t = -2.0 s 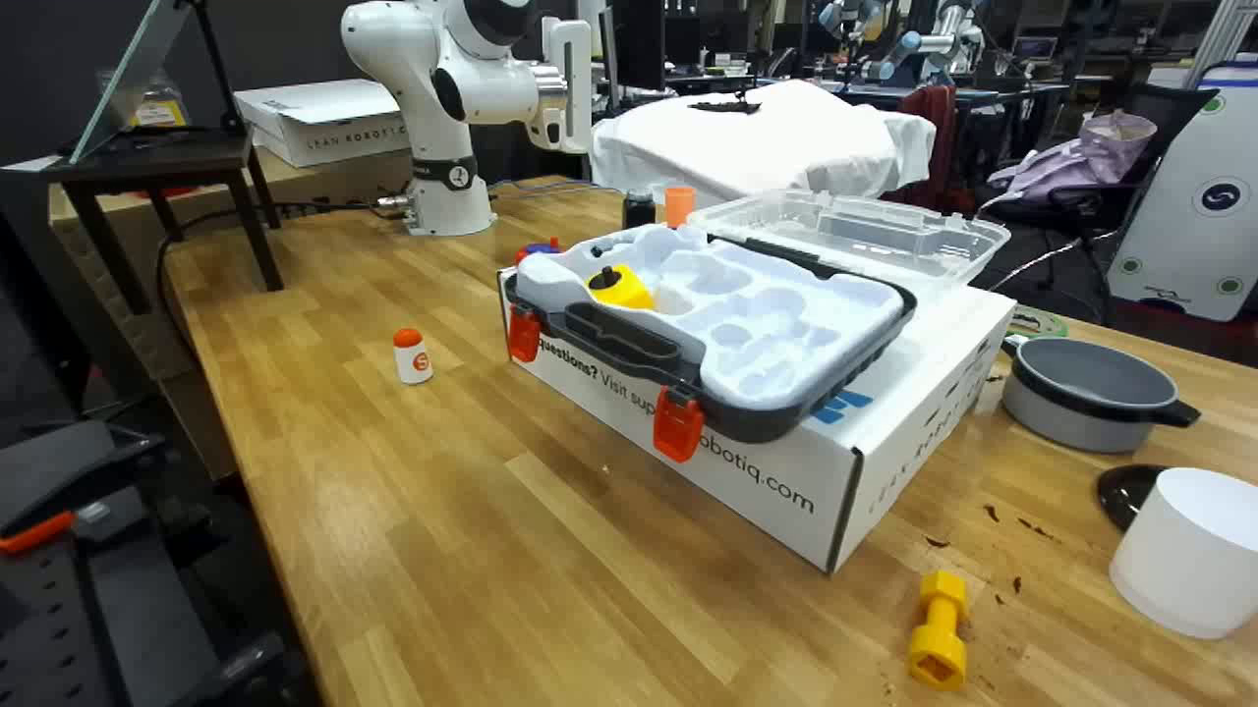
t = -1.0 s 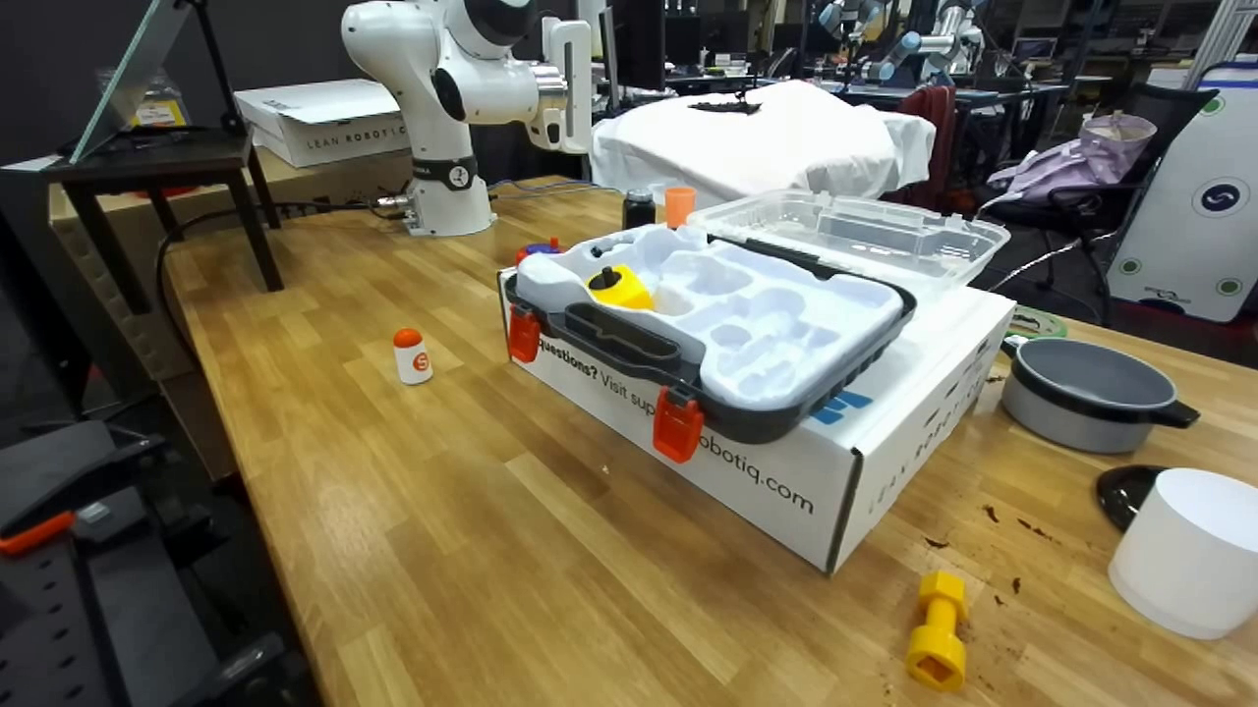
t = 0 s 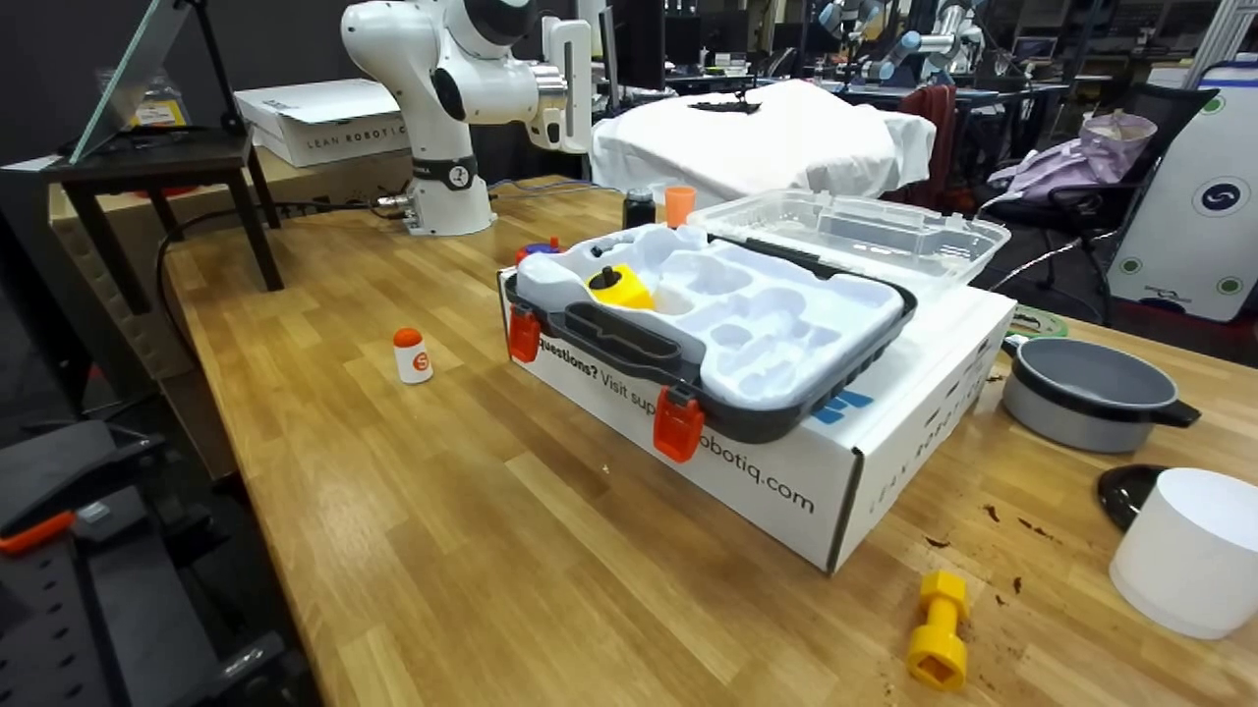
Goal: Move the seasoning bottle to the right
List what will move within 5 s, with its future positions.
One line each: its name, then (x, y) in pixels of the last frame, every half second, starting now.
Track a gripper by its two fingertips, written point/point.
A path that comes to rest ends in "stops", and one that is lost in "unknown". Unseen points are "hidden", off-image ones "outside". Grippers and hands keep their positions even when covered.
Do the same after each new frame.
black two-finger gripper: outside outside (303, 6)/(362, 10) (309, 10)/(368, 13) (320, 36)/(377, 42) (338, 96)/(391, 108) (356, 156)/(405, 175) (366, 204)/(412, 227) (368, 238)/(411, 265) (369, 272)/(409, 302) (381, 298)/(419, 329)

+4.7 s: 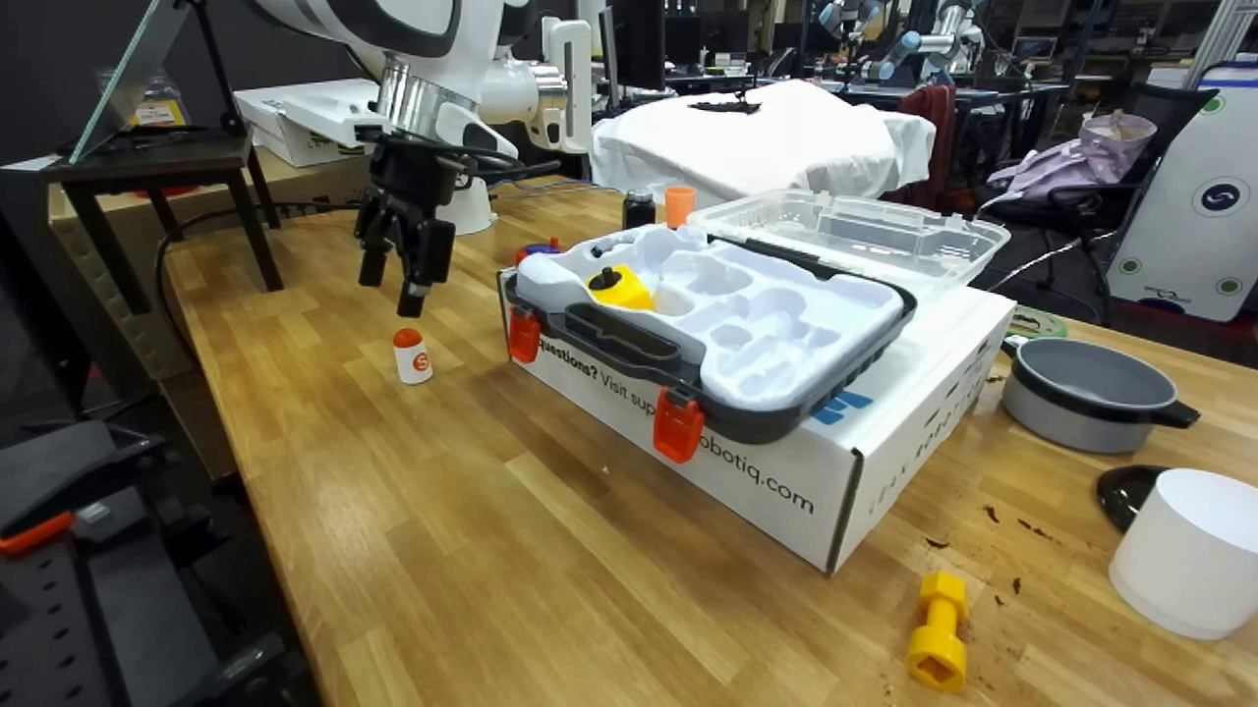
white seasoning bottle with orange cap: (411, 357) (411, 357) (411, 357) (411, 357) (411, 357) (411, 356) (409, 348) (399, 326) (389, 309) (393, 312) (400, 325)
black two-finger gripper: (370, 283)/(409, 314) (387, 305)/(424, 336) (404, 327)/(440, 358) (407, 339)/(440, 371) (400, 345)/(430, 376) (402, 355)/(420, 377) (406, 354)/(415, 368) (398, 334)/(407, 348) (391, 318)/(396, 332) (396, 322)/(392, 337) (405, 335)/(390, 352)

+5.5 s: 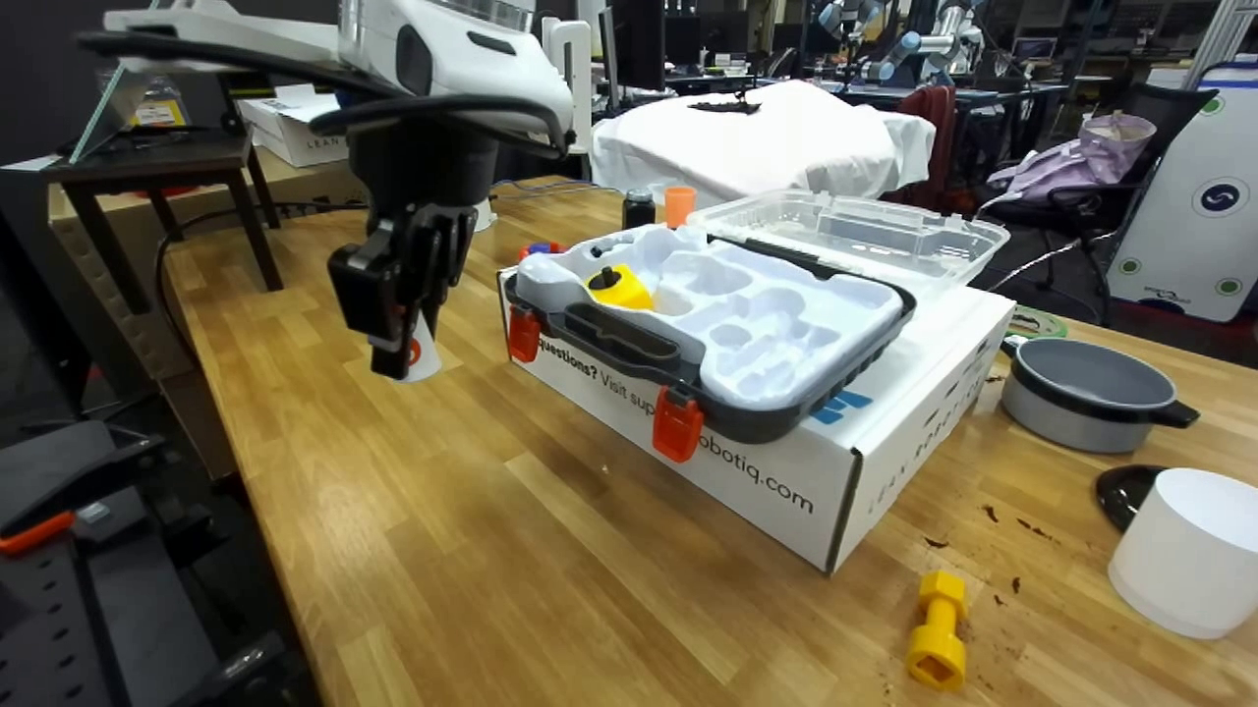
white seasoning bottle with orange cap: (407, 344) (475, 359) (542, 374) (607, 390) (624, 405) (641, 421) (738, 395) (1007, 469) (1164, 523) (1163, 527) (1144, 546)
black two-finger gripper: (417, 352)/(389, 373) (489, 367)/(454, 390) (561, 382)/(519, 407) (630, 398)/(581, 423) (651, 412)/(595, 441) (671, 425)/(609, 458) (766, 401)/(705, 432) (1018, 466)/(954, 494) (1161, 514)/(1091, 542) (1162, 520)/(1093, 551) (1147, 538)/(1078, 567)

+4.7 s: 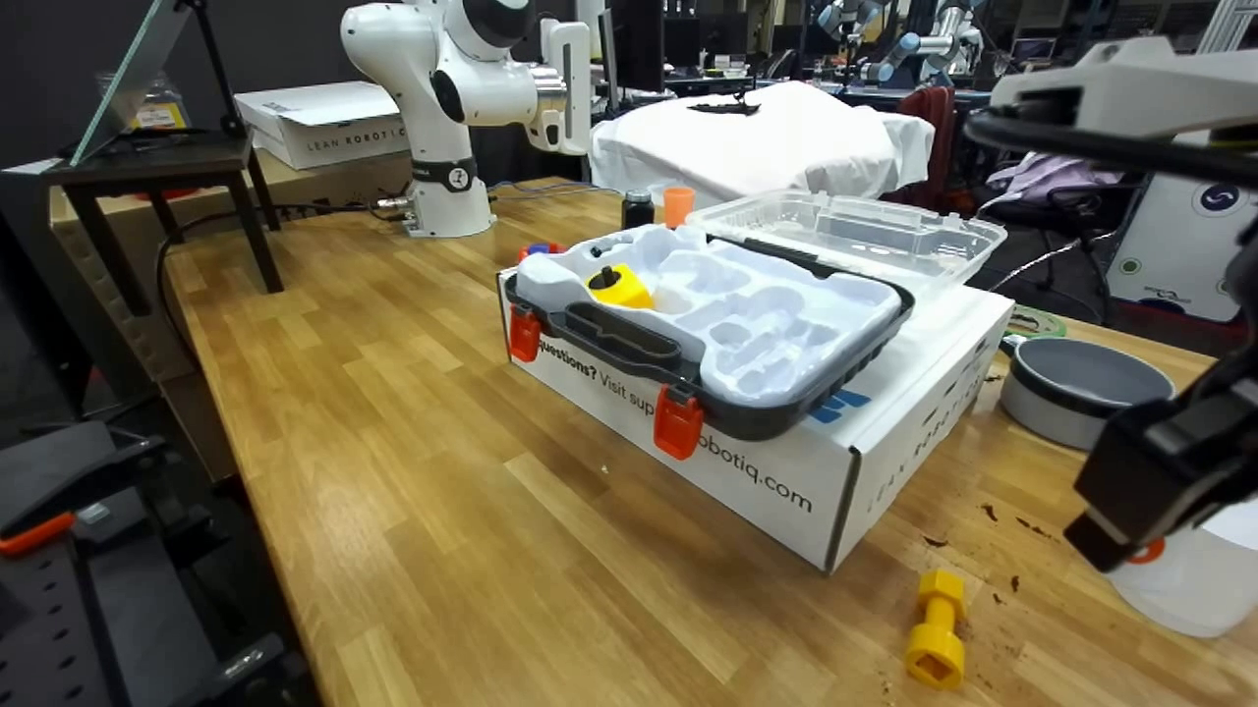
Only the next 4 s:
white seasoning bottle with orange cap: (1156, 526) (1138, 556) (1121, 585) (1113, 603) (1107, 619) (1116, 652) (1127, 688) (1120, 693) (1113, 693)
black two-finger gripper: (1156, 520)/(1087, 552) (1143, 547)/(1074, 575) (1130, 574)/(1061, 598) (1123, 589)/(1055, 614) (1117, 603)/(1050, 628) (1139, 596)/(1045, 627) (1164, 587)/(1041, 623) (1192, 599)/(1064, 642) (1213, 611)/(1085, 658)

